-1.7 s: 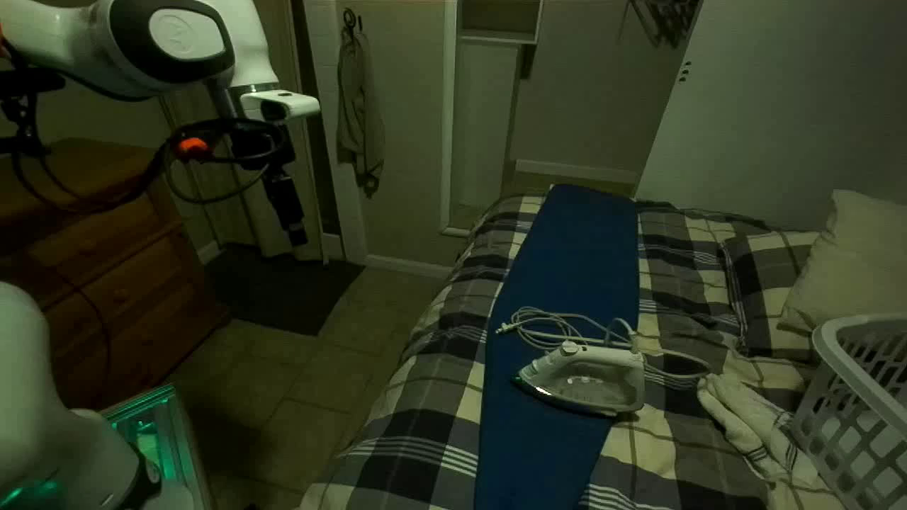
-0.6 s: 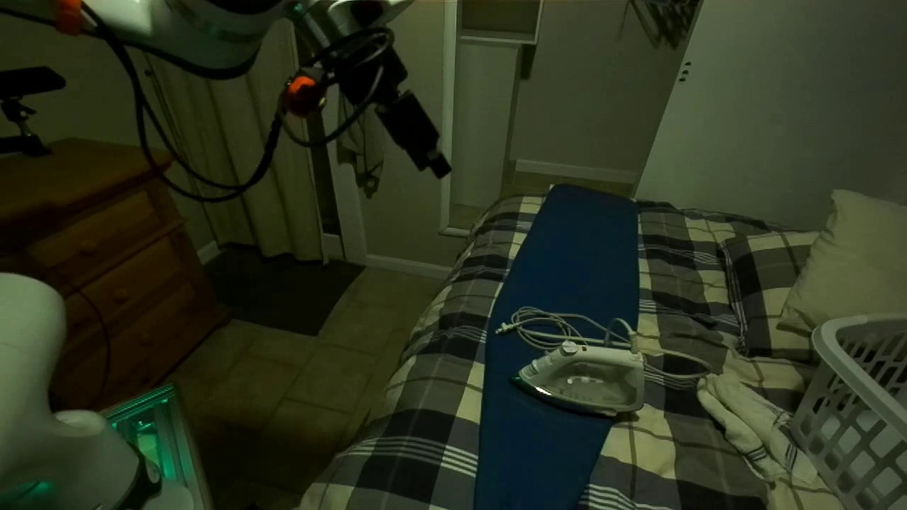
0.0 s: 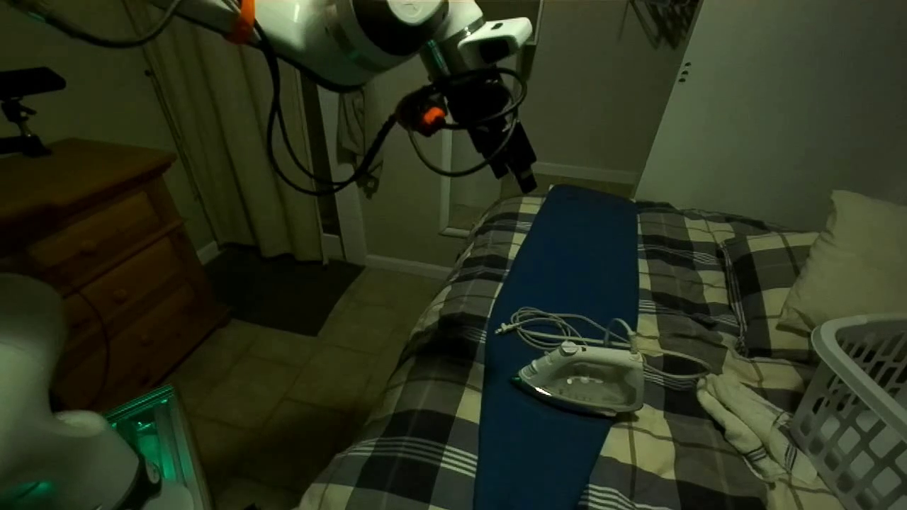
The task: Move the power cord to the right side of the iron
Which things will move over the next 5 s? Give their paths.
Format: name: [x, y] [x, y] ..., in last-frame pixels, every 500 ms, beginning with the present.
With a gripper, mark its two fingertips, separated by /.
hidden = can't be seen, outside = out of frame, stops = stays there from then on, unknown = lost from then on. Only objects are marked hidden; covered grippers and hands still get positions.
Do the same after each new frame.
gripper: [531, 187]/[505, 174] [537, 192]/[511, 178] [576, 236]/[547, 211] [567, 266]/[544, 237] [566, 302]/[549, 274] [566, 307]/[550, 280] [566, 307]/[551, 280] [554, 315]/[545, 290] [547, 329]/[539, 305] [558, 328]/[549, 303] [555, 328]/[549, 308]

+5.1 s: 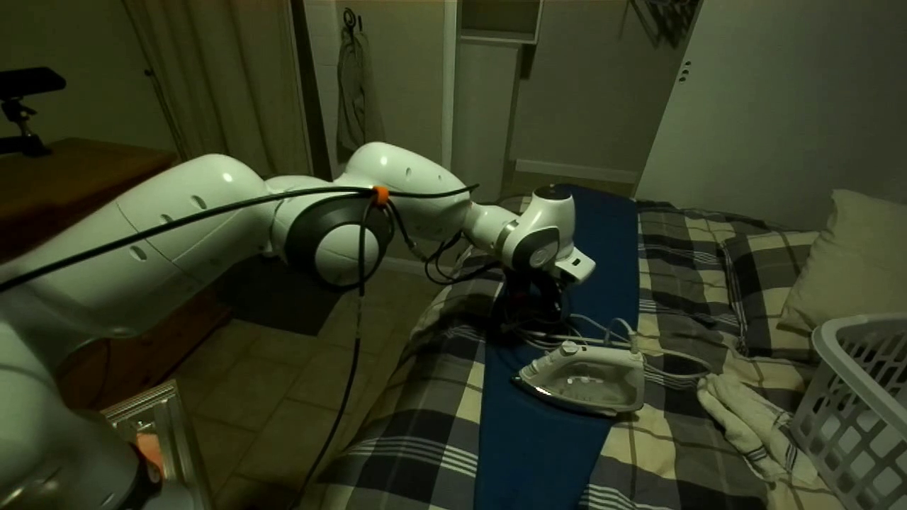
white power cord: [581, 336] [581, 336] [581, 336] [583, 337] [584, 337] [585, 337] [587, 334] [597, 321] [609, 310] [602, 336] [596, 363]
gripper: [553, 328]/[548, 311] [552, 332]/[548, 314] [552, 324]/[551, 320] [552, 326]/[551, 323] [552, 334]/[551, 321] [552, 328]/[552, 326] [555, 320]/[555, 319] [568, 291]/[568, 290] [591, 273]/[591, 272] [604, 279]/[604, 278] [580, 318]/[580, 317]

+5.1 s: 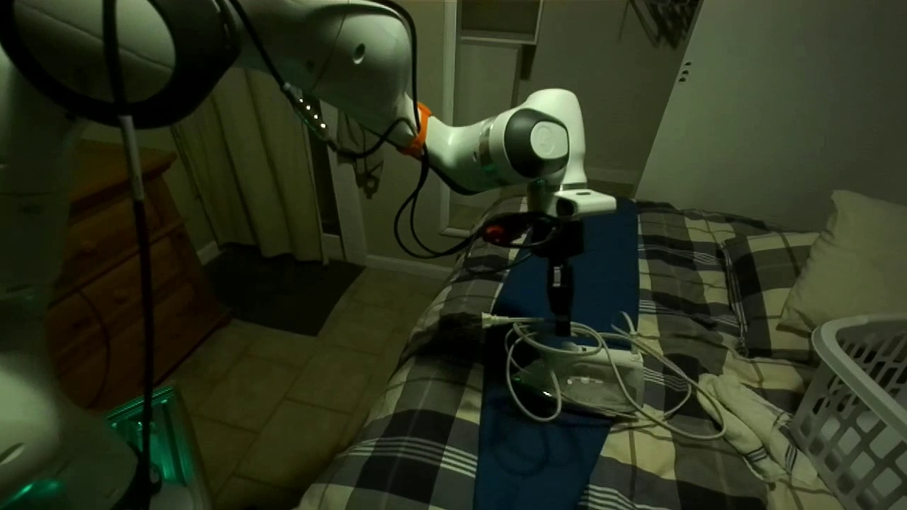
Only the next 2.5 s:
white power cord: [594, 370] [577, 421] [576, 440] [578, 442] [573, 443] [569, 444]
gripper: [568, 332]/[568, 331] [540, 411]/[541, 409] [561, 428]/[562, 425] [563, 422]/[572, 405] [540, 370]/[551, 336] [515, 320]/[522, 294]

